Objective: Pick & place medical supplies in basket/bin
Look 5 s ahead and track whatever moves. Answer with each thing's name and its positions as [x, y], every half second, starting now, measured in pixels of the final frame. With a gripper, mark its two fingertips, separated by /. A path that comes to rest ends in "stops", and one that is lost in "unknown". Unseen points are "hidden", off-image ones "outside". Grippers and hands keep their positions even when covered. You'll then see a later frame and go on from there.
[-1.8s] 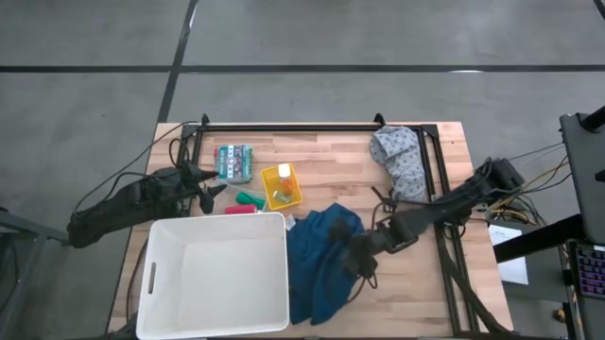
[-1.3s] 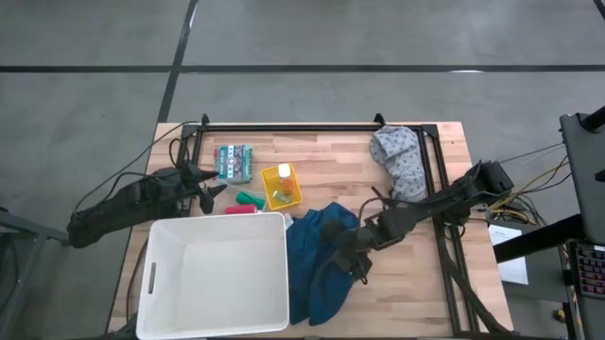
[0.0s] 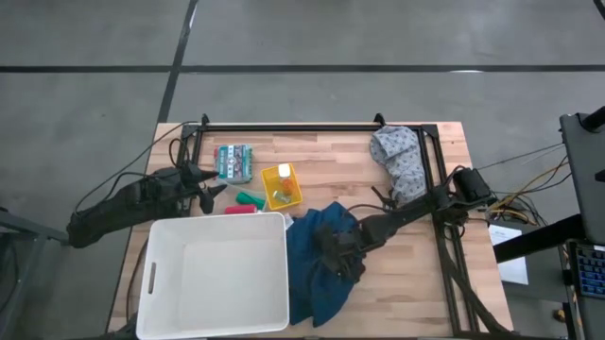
dark blue cloth: [318, 263] [317, 262] [317, 261] [318, 261] [326, 255] [335, 244] [327, 234] [310, 231] [272, 245] [232, 260] [220, 272]
robot's right gripper: [332, 266]/[319, 250] [329, 261]/[324, 255] [328, 260]/[326, 259] [329, 260]/[327, 258] [333, 257]/[331, 254] [348, 245]/[346, 241] [352, 235]/[350, 232] [336, 227]/[334, 223] [295, 240]/[294, 236] [251, 256]/[250, 251] [233, 273]/[232, 269]

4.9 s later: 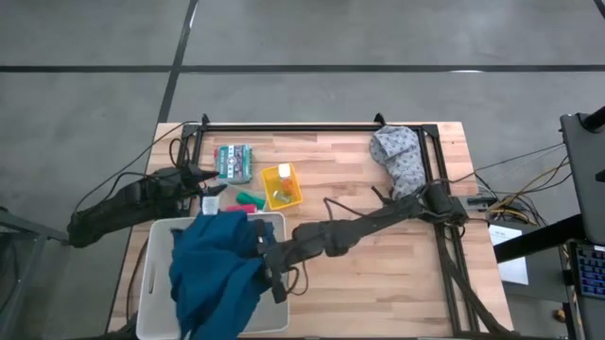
dark blue cloth: [219, 272] [226, 274] [231, 276] [232, 279] [233, 281] stops
robot's right gripper: [233, 272]/[232, 268] [241, 275]/[240, 271] [243, 277]/[241, 272] [244, 281]/[240, 266] [245, 283]/[239, 262] [242, 282]/[236, 261] [246, 269]/[240, 247] [279, 216]/[284, 192] [307, 190]/[313, 165] [324, 162]/[333, 140] [349, 130]/[365, 116]

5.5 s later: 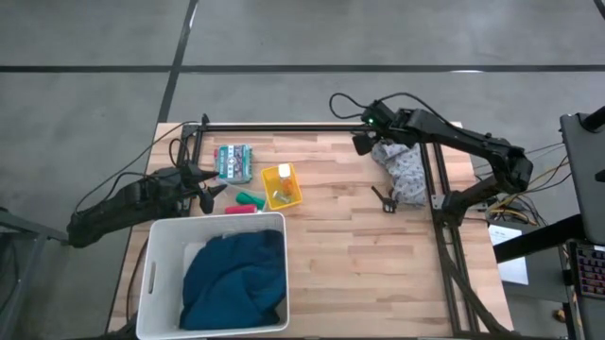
robot's right gripper: [365, 138]/[383, 129] [377, 153]/[394, 144] [383, 163]/[400, 154] [394, 169]/[412, 160] [399, 170]/[417, 162] [399, 172]/[417, 165] [397, 177]/[414, 171] [399, 183]/[416, 177] [398, 183]/[415, 177] [402, 182]/[412, 179] [405, 181]/[407, 180]

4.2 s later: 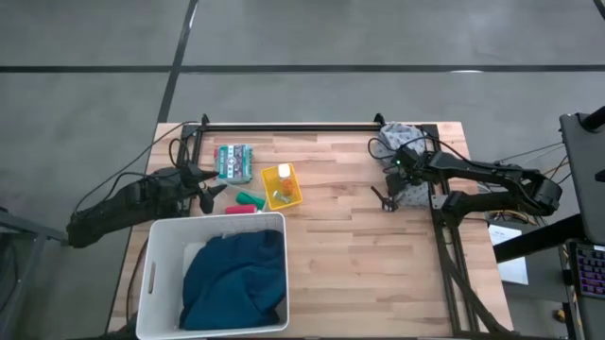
grey patterned gown with black ties: [404, 162] [402, 162] [400, 162] [392, 151] [381, 134] [368, 123] [344, 133] [326, 146] [297, 170] [258, 192] [238, 212]
robot's right gripper: [399, 183]/[414, 178] [403, 182]/[410, 179] [405, 181]/[407, 181] [395, 170]/[397, 170] [385, 151]/[387, 150] [380, 140]/[381, 139] [358, 154]/[358, 151] [338, 167]/[337, 163] [309, 185]/[308, 180] [274, 203]/[272, 198] [258, 222]/[256, 217]

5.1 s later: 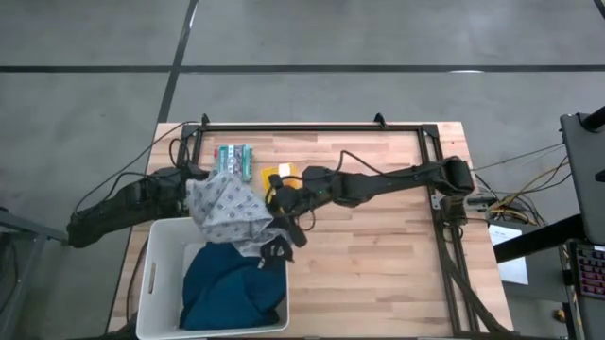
grey patterned gown with black ties: [235, 215] [232, 224] [229, 233] [229, 253] stops
robot's right gripper: [256, 225]/[255, 220] [255, 232]/[253, 228] [255, 236]/[253, 227] [256, 240]/[252, 225] [258, 231]/[253, 215] [290, 232]/[285, 217] [307, 248]/[301, 234] [304, 255]/[298, 242] [300, 260]/[295, 248] [296, 265]/[291, 253] [297, 272]/[291, 260]

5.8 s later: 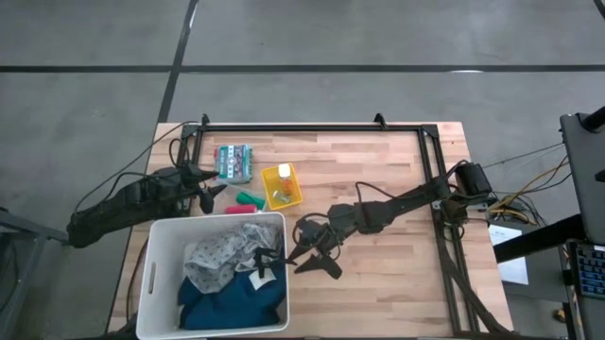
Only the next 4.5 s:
robot's right gripper: [294, 272]/[288, 261] [292, 268]/[289, 263] [290, 263]/[289, 262] [289, 253]/[289, 253] [282, 230]/[282, 230] [258, 232]/[258, 232] [244, 245]/[244, 245] [244, 243]/[244, 240] [246, 248]/[242, 236] [246, 249]/[242, 235]

